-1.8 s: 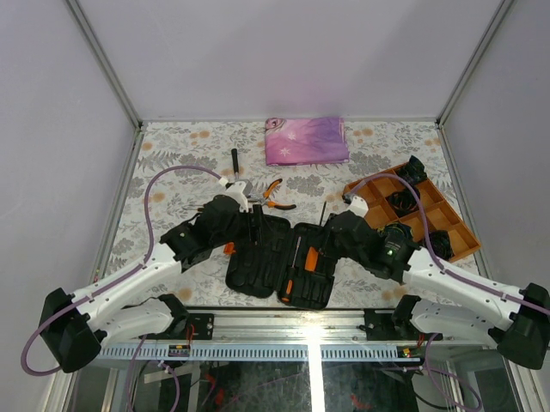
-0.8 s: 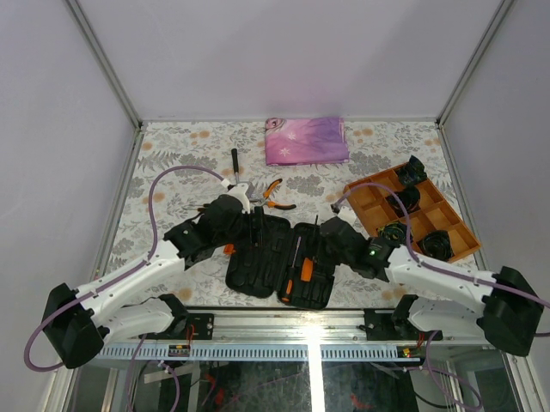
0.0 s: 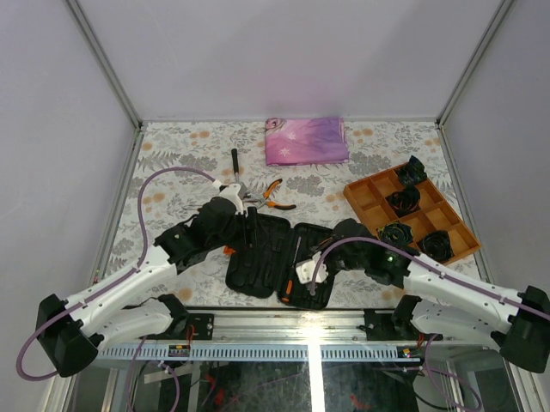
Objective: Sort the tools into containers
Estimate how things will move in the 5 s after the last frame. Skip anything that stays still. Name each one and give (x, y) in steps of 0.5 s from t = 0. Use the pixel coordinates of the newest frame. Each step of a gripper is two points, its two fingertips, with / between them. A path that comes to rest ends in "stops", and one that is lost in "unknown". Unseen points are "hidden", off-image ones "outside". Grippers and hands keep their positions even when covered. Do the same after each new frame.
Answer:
robot's left gripper: (249, 235)/(267, 236) (248, 235)/(265, 236) (247, 235)/(264, 236) (247, 235)/(264, 236) (246, 235)/(264, 236) (249, 239)/(266, 239) (251, 244)/(269, 244) (252, 253)/(269, 253) (249, 273)/(264, 272) (254, 275)/(267, 273) (254, 279)/(269, 277)
robot's right gripper: (312, 253)/(311, 250) (319, 249)/(317, 248) (317, 254)/(314, 252) (318, 257)/(310, 253) (312, 248)/(299, 233) (306, 237)/(317, 225) (308, 240)/(320, 239) (306, 252)/(314, 252) (307, 247)/(312, 247) (306, 244)/(313, 243) (302, 239)/(317, 237)

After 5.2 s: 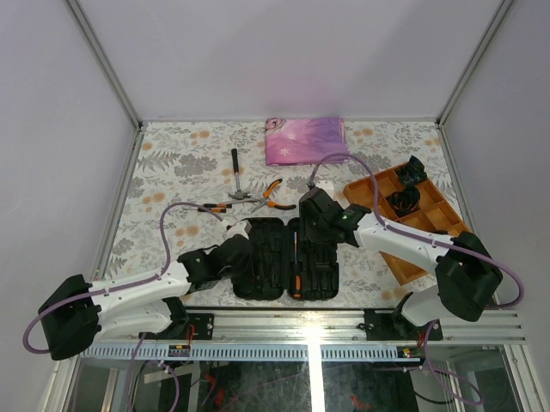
robot's left gripper: (255, 275)/(271, 273) (253, 268)/(269, 266) (251, 270)/(266, 269) (251, 272)/(266, 271) (252, 273)/(266, 272) (255, 274)/(268, 273) (257, 273)/(269, 272) (252, 270)/(268, 268) (235, 240)/(262, 236) (229, 242)/(257, 239) (227, 231)/(255, 227)
robot's right gripper: (301, 233)/(314, 232) (306, 232)/(309, 232) (306, 237)/(307, 237) (308, 242)/(308, 242) (307, 244)/(308, 244) (308, 246)/(308, 246) (308, 249)/(308, 249) (305, 245)/(310, 244) (313, 220)/(331, 219) (324, 242)/(344, 240) (327, 253)/(348, 247)

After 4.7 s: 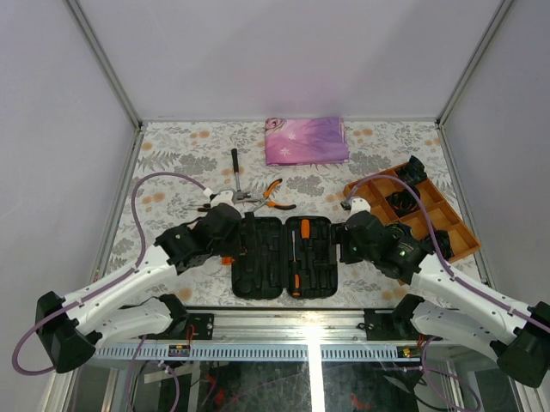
orange-handled pliers: (272, 199) (272, 199) (272, 199) (273, 199) (273, 198) (273, 200) (274, 203) (274, 205) (270, 207) (264, 209) (259, 213)
robot's left gripper: (231, 245)/(259, 242) (215, 228)/(242, 222) (204, 224)/(231, 218) (203, 224)/(230, 219) (201, 223)/(228, 218) (200, 223)/(227, 217) (199, 217)/(226, 211) (207, 203)/(234, 196) (229, 197)/(252, 191) (245, 198)/(255, 196) (253, 196)/(253, 196)
robot's right gripper: (324, 252)/(344, 249) (316, 245)/(338, 236) (282, 210)/(298, 198) (269, 204)/(277, 193) (271, 208)/(276, 201) (278, 203)/(278, 203) (287, 185)/(287, 185) (283, 209)/(283, 209) (260, 218)/(260, 218) (253, 216)/(253, 216) (252, 218)/(252, 218)

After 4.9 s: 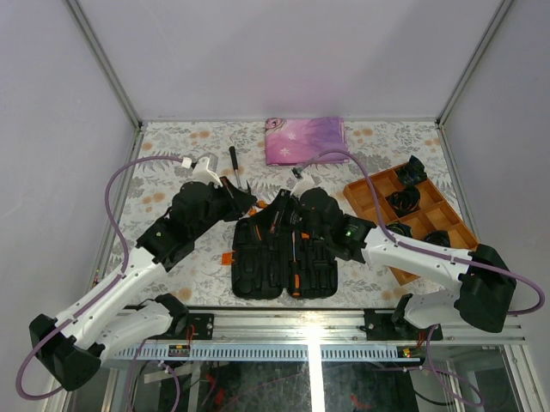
orange-handled pliers: (259, 211) (259, 222) (264, 233) (266, 242) (267, 247) (270, 248) (275, 248) (286, 243) (294, 238) stops
robot's left gripper: (252, 196)/(253, 196) (252, 204)/(253, 204) (264, 220)/(264, 220) (268, 229)/(268, 229) (267, 236)/(267, 236) (269, 236)/(270, 236) (267, 234)/(275, 235) (253, 230)/(264, 229) (227, 253)/(242, 248) (231, 268)/(245, 263) (247, 274)/(260, 269)
robot's right gripper: (252, 218)/(252, 218) (266, 218)/(277, 215) (281, 249)/(290, 238) (279, 252)/(285, 244) (275, 256)/(279, 250) (274, 254)/(277, 250) (279, 254)/(282, 251) (294, 247)/(297, 245) stops

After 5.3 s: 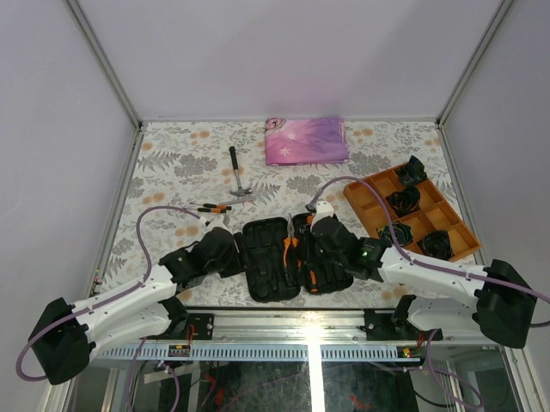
orange-handled pliers: (291, 243) (277, 255) (267, 260) (264, 261) (261, 263) (261, 263) (260, 261) (260, 259) (260, 259) (261, 257) (262, 254)
robot's right gripper: (295, 251)/(298, 250) (282, 264)/(285, 263) (272, 268)/(275, 267) (266, 270)/(269, 269) (266, 270)/(269, 269) (266, 269)/(269, 268) (262, 268)/(268, 266) (260, 263)/(268, 261) (264, 266)/(269, 264) (266, 262)/(269, 261) (265, 260)/(271, 257)

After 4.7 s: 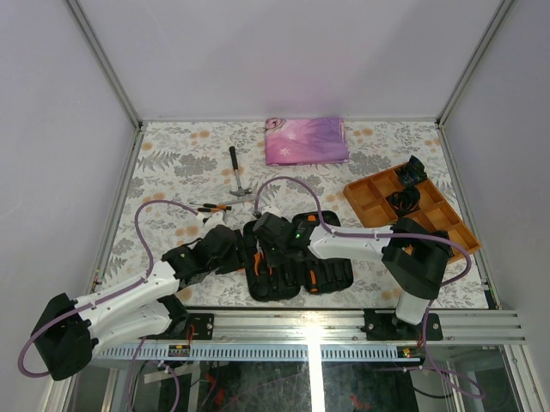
orange-handled pliers: (261, 255) (263, 254) (263, 254) (262, 253) (262, 252) (261, 245) (261, 240) (263, 243) (264, 246) stops
robot's right gripper: (266, 260)/(269, 259) (263, 259)/(269, 256) (262, 259)/(269, 256) (262, 258)/(270, 255) (264, 254)/(267, 253) (264, 251)/(267, 250) (263, 241)/(266, 240) (266, 245)/(269, 244) (266, 248)/(269, 247) (259, 249)/(266, 247) (267, 244)/(272, 243)

